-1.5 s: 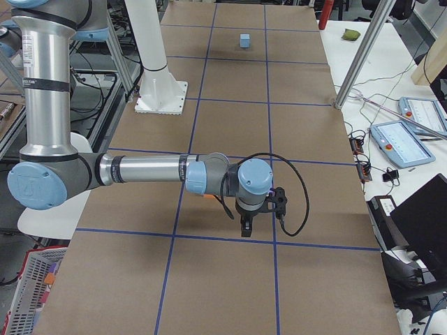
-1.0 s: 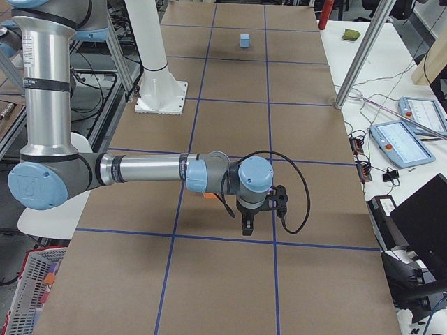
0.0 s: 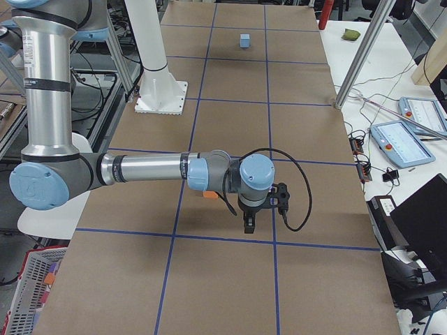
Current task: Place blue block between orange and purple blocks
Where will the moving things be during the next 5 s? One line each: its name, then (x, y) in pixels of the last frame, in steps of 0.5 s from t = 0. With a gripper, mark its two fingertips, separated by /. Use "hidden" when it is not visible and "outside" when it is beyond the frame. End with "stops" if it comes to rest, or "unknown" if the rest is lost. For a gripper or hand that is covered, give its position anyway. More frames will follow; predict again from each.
robot's left gripper: (260, 2)/(257, 9) (253, 20)/(254, 27) (248, 32)/(249, 39) (246, 32)/(246, 40) (243, 35)/(243, 42) (242, 39)/(242, 46) (240, 40)/(240, 44) (246, 41)/(247, 45) (249, 62)/(250, 68) (253, 85)/(254, 91) (250, 96)/(250, 102)
robot's right gripper: (248, 202)/(248, 227) (248, 202)/(249, 227) (248, 201)/(249, 227) (249, 201)/(249, 226) (249, 201)/(249, 226) (249, 199)/(250, 224) (249, 197)/(250, 222) (251, 193)/(252, 218) (254, 187)/(256, 212) (260, 178)/(262, 202) (273, 145)/(273, 167)

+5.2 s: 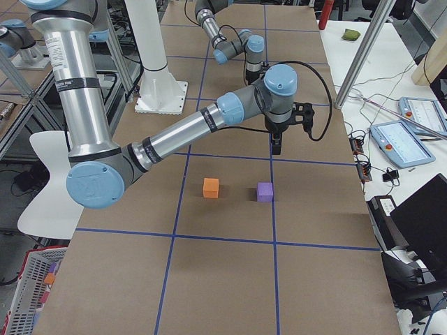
light blue block: hidden hidden (251, 98) (251, 98) (251, 98) (251, 98) (251, 98) (252, 95) (254, 94) (253, 113) (253, 132)
robot's left gripper: (249, 96)/(249, 102) (252, 83)/(253, 92) (259, 58)/(262, 66) (261, 36)/(262, 44) (264, 23)/(262, 32) stops
robot's right gripper: (275, 135)/(275, 157) (274, 106)/(274, 126) (263, 80)/(262, 96) (254, 71)/(255, 84) (250, 78)/(251, 88) (250, 86)/(252, 96) (250, 91)/(252, 101) (248, 95)/(250, 104) (251, 90)/(252, 97) (257, 91)/(257, 98) (253, 115)/(253, 124)

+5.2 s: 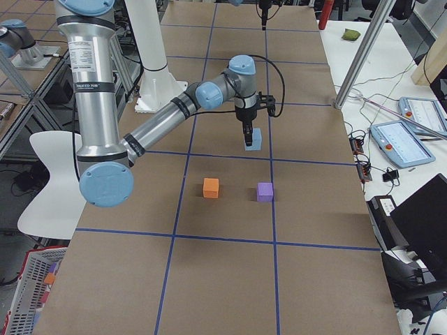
light blue block: (253, 139) (248, 156) (244, 173) (241, 186) (239, 189) stops
robot's left gripper: (263, 23)/(262, 31) (263, 23)/(262, 32) (263, 24)/(262, 32) (263, 24)/(262, 32) (263, 23)/(262, 32) (263, 23)/(262, 32) (264, 22)/(263, 30) (265, 8)/(263, 16) outside outside outside
robot's right gripper: (250, 130)/(251, 139) (246, 164)/(247, 174) (243, 177)/(243, 187) (237, 182)/(237, 191) (235, 185)/(236, 195) (236, 180)/(237, 195) (248, 169)/(250, 186) (251, 184)/(255, 205) (245, 190)/(248, 213) (245, 192)/(247, 215) (245, 195)/(246, 219)

